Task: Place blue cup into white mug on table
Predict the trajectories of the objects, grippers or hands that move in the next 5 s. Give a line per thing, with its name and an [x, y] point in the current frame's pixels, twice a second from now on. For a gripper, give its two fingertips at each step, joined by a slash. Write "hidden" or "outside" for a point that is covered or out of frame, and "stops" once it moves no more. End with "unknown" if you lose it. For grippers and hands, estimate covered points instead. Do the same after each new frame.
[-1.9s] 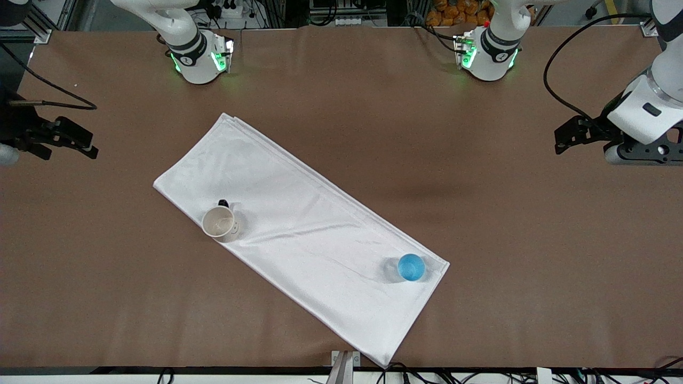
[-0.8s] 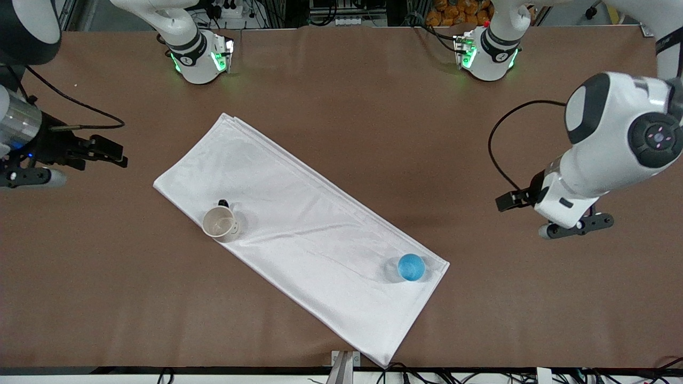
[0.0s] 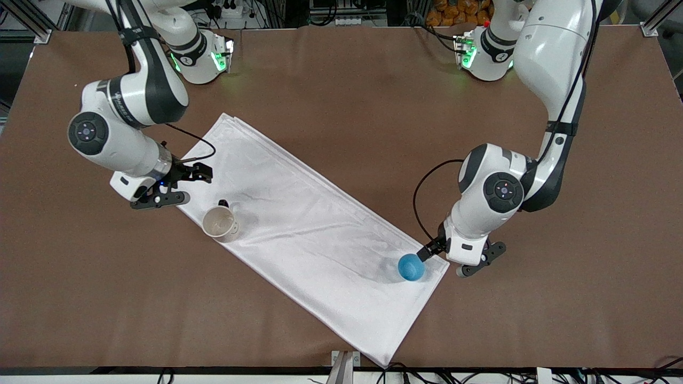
white mug with dark handle: [221, 222] [221, 222] [221, 222] [222, 226] [219, 229] [270, 212] [323, 198] [370, 196] [395, 194] [407, 188] [407, 190]
blue cup: [411, 268] [411, 268] [411, 268] [411, 268] [420, 265] [432, 241] [439, 225] [437, 222] [437, 222] [444, 220] [459, 222]
robot's left gripper: [424, 257]/[449, 241] [420, 268]/[442, 251] [413, 271]/[433, 254] [415, 265]/[421, 260] [425, 261]/[426, 260] [450, 232]/[452, 232] [449, 220]/[450, 220] [447, 218]/[449, 217] [447, 218]/[448, 217] [453, 215]/[454, 215] [472, 219]/[474, 219]
robot's right gripper: [177, 184]/[208, 180] [199, 195]/[228, 192] [210, 206]/[237, 203] [221, 211]/[231, 210] [230, 213]/[232, 212] [269, 202]/[271, 202] [337, 180]/[339, 180] [384, 181]/[386, 181] [411, 180]/[413, 180] [422, 175]/[424, 175] [418, 174]/[427, 174]

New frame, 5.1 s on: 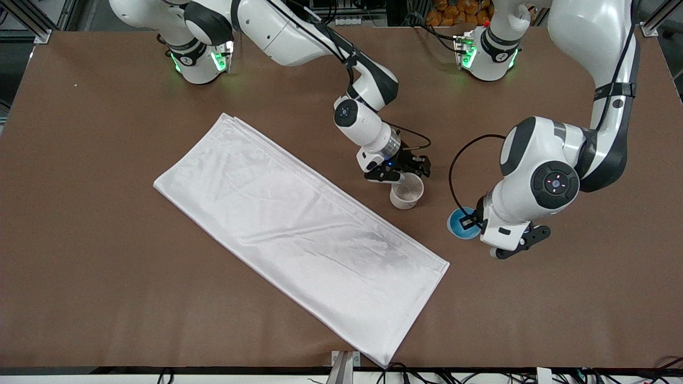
blue cup: [463, 223] [461, 221] [459, 218] [455, 214] [434, 201] [417, 191] [409, 188] [403, 187] [400, 193] stops
robot's left gripper: [473, 219]/[474, 219] [470, 216]/[472, 216] [467, 212]/[468, 211] [464, 210]/[465, 210] [443, 196]/[445, 195] [424, 188]/[425, 188] [415, 187]/[416, 186] [412, 183]/[413, 182] [412, 192]/[421, 188] [429, 210]/[456, 196] [490, 223]/[521, 212]
robot's right gripper: [415, 174]/[428, 174] [401, 179]/[425, 180] [375, 173]/[403, 173] [311, 160]/[345, 160] [195, 169]/[237, 168] [111, 179]/[156, 178] [98, 178]/[142, 178] [88, 170]/[134, 170] [80, 171]/[125, 172] [82, 178]/[123, 178] [69, 178]/[110, 175]

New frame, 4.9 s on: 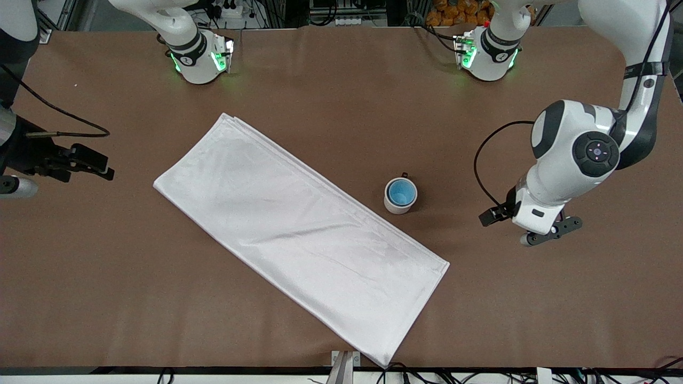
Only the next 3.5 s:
robot's left gripper: [486, 223]/[516, 212] [507, 218]/[540, 209] [558, 181]/[598, 180] [568, 143]/[610, 140] [565, 145]/[608, 146] [558, 152]/[600, 155] [572, 148]/[617, 151] [575, 141]/[621, 143]
robot's right gripper: [71, 177]/[111, 176] [65, 177]/[109, 172] [68, 172]/[112, 166] [67, 171]/[111, 164] [61, 167]/[108, 161] stops

